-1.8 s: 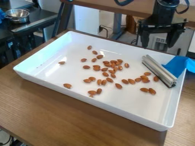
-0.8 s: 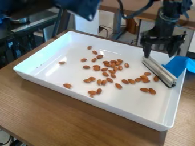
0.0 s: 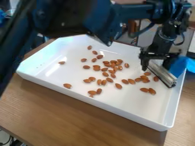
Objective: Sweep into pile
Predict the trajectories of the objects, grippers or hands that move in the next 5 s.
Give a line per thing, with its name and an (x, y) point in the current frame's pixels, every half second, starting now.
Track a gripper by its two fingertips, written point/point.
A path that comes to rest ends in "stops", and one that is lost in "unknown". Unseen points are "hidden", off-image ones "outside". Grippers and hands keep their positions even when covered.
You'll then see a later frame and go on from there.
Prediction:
aluminium extrusion bar: (159, 71) (157, 72) (145, 72) (129, 71) (98, 67) (67, 67) (59, 61) (97, 44) (136, 54) (160, 71) (165, 84)
brown almonds: (111, 73) (110, 73) (109, 73) (105, 74) (91, 74) (74, 75) (63, 75) stops
black robot gripper: (144, 71)/(165, 71) (146, 73)/(162, 72) (137, 73)/(150, 72) (123, 73)/(135, 72) (92, 69)/(104, 68) (62, 70)/(73, 69) (53, 64)/(65, 63) (91, 49)/(104, 46) (129, 57)/(142, 55) (152, 73)/(165, 72) (157, 85)/(170, 84)

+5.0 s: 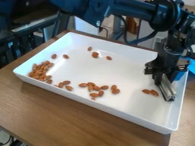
aluminium extrusion bar: (165, 84) (140, 83) (114, 81) (91, 77) (64, 69) (56, 58) (94, 52) (129, 60) (122, 71) (106, 79) (94, 81)
brown almonds: (64, 76) (63, 76) (61, 76) (58, 75) (52, 73) (50, 72) (50, 71) (50, 71) (50, 71) (50, 71) (51, 67)
white plastic tray: (108, 79) (108, 79) (108, 79) (107, 78) (107, 78) (107, 78) (107, 78) (107, 78) (107, 78) (107, 78) (106, 75)
black robot gripper: (157, 85)/(170, 84) (133, 84)/(145, 84) (108, 83)/(121, 83) (85, 77)/(97, 78) (58, 68)/(70, 70) (50, 58)/(62, 60) (88, 54)/(100, 54) (123, 63)/(136, 63) (115, 72)/(129, 73) (100, 79)/(113, 82) (88, 79)/(99, 83)

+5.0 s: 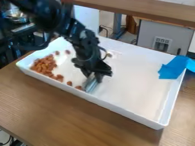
aluminium extrusion bar: (94, 81) (59, 65) (60, 57) (84, 57) (109, 62) (114, 64) (102, 58) (96, 53) (92, 49) (82, 47) (66, 57)
brown almonds: (51, 67) (46, 61) (45, 62) (46, 63) (47, 62) (47, 62) (46, 62) (48, 60) (49, 58) (49, 57) (47, 59)
black robot gripper: (88, 79)/(99, 83) (54, 63)/(64, 68) (55, 55)/(66, 59) (78, 56)/(90, 59) (103, 62)/(114, 65) (109, 64)/(120, 66) (98, 58)/(108, 60) (91, 53)/(102, 54) (87, 51)/(97, 50) (78, 51)/(87, 47) (61, 60)/(70, 56)

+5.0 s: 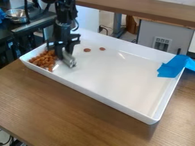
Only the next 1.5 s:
aluminium extrusion bar: (66, 57) (83, 52) (100, 47) (112, 49)
black robot gripper: (61, 60)/(70, 56) (77, 55)/(87, 51) (94, 50)/(104, 47) (107, 50)/(116, 48)

